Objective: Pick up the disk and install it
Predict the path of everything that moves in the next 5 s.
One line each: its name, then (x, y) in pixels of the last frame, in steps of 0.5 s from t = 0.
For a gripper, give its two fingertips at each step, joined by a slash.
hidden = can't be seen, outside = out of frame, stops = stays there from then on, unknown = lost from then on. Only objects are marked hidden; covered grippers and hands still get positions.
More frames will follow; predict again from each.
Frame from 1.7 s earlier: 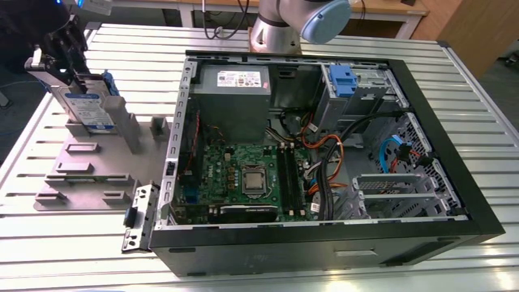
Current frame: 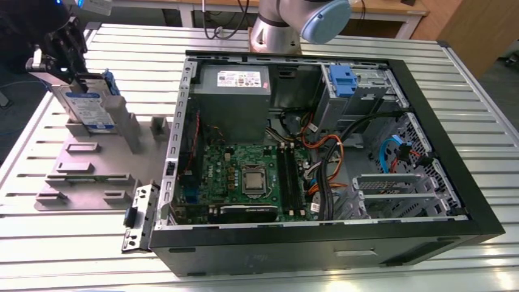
hard disk in blue caddy: (89, 103) (89, 102) (88, 101) (88, 100) (87, 99) (87, 98) (86, 97) (86, 96) (85, 94) (85, 93) (83, 91)
black two-finger gripper: (79, 90)/(80, 84) (78, 89)/(80, 83) (77, 88)/(79, 83) (76, 87)/(78, 82) (76, 86)/(77, 81) (75, 85)/(77, 79) (74, 84)/(76, 78) (74, 82)/(75, 77) (73, 81)/(75, 75) (72, 79)/(73, 73) (70, 78)/(72, 72)

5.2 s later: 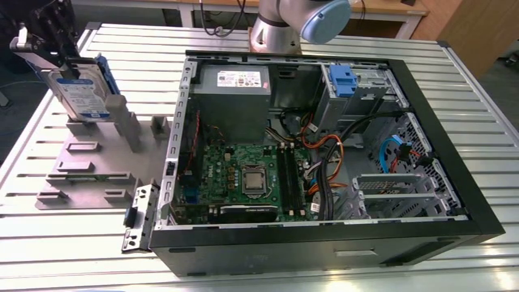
hard disk in blue caddy: (83, 90) (83, 90) (83, 90) (83, 89) (83, 89) (82, 88) (81, 86) (80, 84) (79, 83) stops
black two-finger gripper: (70, 77)/(71, 71) (70, 77)/(71, 71) (70, 76)/(71, 70) (70, 75)/(71, 70) (70, 75)/(71, 70) (69, 74)/(70, 68) (66, 71)/(69, 66) (65, 69)/(68, 64) (64, 68)/(67, 62) stops

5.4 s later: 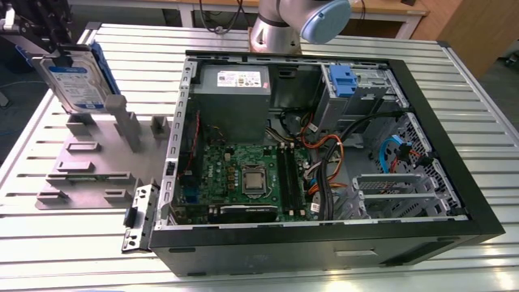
black two-finger gripper: (62, 64)/(65, 58) (62, 63)/(64, 58) (61, 63)/(64, 57) (61, 62)/(63, 56) (60, 60)/(62, 54) (58, 58)/(61, 52) (58, 56)/(60, 51) stops

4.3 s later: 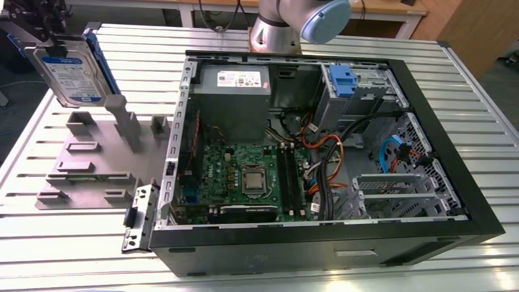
hard disk in blue caddy: (74, 72) (74, 72) (73, 70) (72, 67) (70, 64) (68, 61) (68, 60) (68, 59) (66, 57) (65, 55) (64, 52)
black two-finger gripper: (57, 54)/(59, 49) (57, 54)/(59, 49) (55, 52)/(58, 47) (53, 49)/(55, 44) (50, 45)/(53, 40) (48, 41)/(50, 36) (47, 41)/(49, 35) (46, 40)/(49, 34) (45, 37)/(48, 32) (43, 34)/(46, 29) (42, 31)/(45, 26)

